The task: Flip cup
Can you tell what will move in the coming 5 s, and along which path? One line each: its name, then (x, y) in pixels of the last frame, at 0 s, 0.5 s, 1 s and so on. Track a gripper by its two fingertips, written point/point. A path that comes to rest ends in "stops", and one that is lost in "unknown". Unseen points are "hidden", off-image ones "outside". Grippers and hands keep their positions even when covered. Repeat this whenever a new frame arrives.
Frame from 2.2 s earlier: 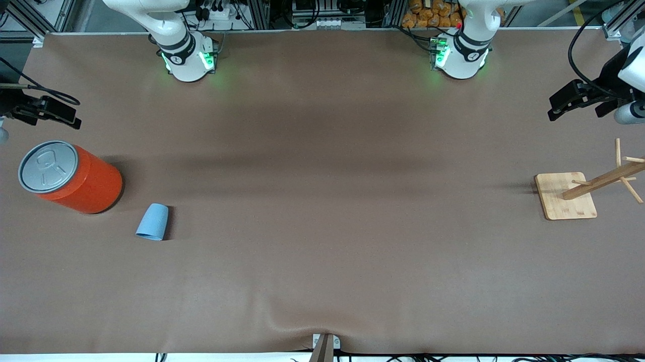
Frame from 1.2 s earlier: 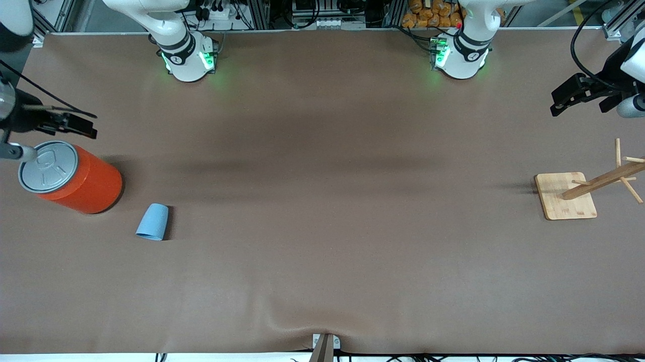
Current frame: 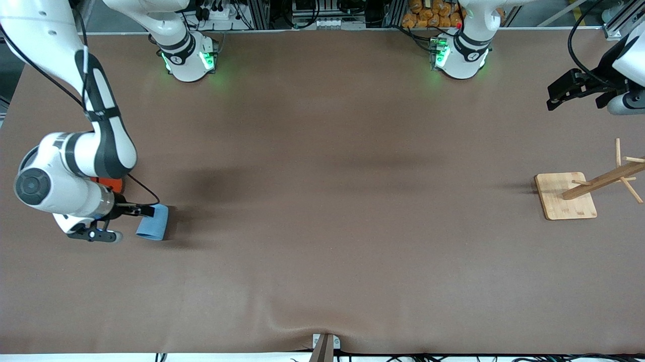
light blue cup: (152, 222) (153, 222) (156, 219) (180, 212) (232, 207) (270, 200) (304, 192) (324, 193) (324, 203) stops
robot's left gripper: (550, 107)/(595, 105) (551, 107)/(596, 104) (550, 107)/(595, 104) (543, 106)/(588, 105) (545, 107)/(590, 105) (549, 107)/(594, 105) (550, 107)/(595, 105) (555, 108)/(600, 105) (516, 124)/(554, 126) (427, 164)/(455, 168) (369, 183)/(391, 186)
robot's right gripper: (123, 211)/(150, 214) (139, 220)/(164, 222) (145, 222)/(166, 224) (152, 214)/(175, 206) (210, 217)/(227, 197) (292, 207)/(297, 185) (323, 200)/(324, 182) (325, 202)/(326, 182) (320, 201)/(326, 180) (280, 196)/(298, 173) (215, 203)/(244, 182)

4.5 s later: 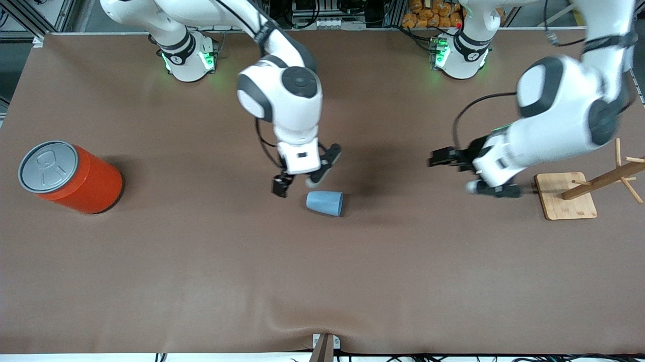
light blue cup: (324, 203) (325, 201) (325, 198) (325, 196) (325, 196) (324, 196) (351, 200) (388, 206) (437, 208) (473, 206) (482, 203)
robot's left gripper: (432, 163)/(461, 167) (371, 182)/(394, 185) (339, 191)/(355, 194) (336, 192)/(350, 196) (326, 193)/(340, 196) (322, 193)/(326, 194) (324, 199)/(325, 199) (358, 205)/(359, 205) (437, 208)/(439, 208) (466, 205)/(467, 205) (474, 204)/(475, 204)
robot's right gripper: (284, 195)/(301, 173) (219, 203)/(247, 182) (146, 196)/(183, 182) (84, 171)/(122, 165) (65, 144)/(104, 143) (54, 130)/(94, 132) (38, 128)/(79, 131) (36, 131)/(77, 135) (41, 140)/(83, 141) (51, 143)/(93, 143) (52, 143)/(95, 143)

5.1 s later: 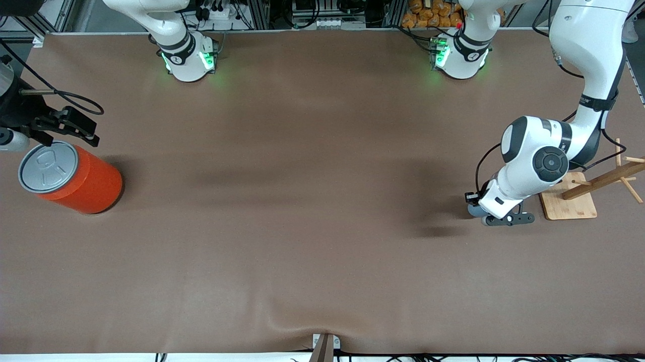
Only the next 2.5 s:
robot's left gripper: (474, 204)/(476, 204) (470, 204)/(480, 203) (487, 207)/(518, 203) (528, 191)/(569, 186) (547, 159)/(593, 154) (568, 151)/(615, 148)
robot's right gripper: (53, 143)/(95, 143) (47, 139)/(89, 141) (17, 137)/(57, 143) (21, 136)/(62, 142) (34, 132)/(76, 136) (25, 126)/(66, 130)

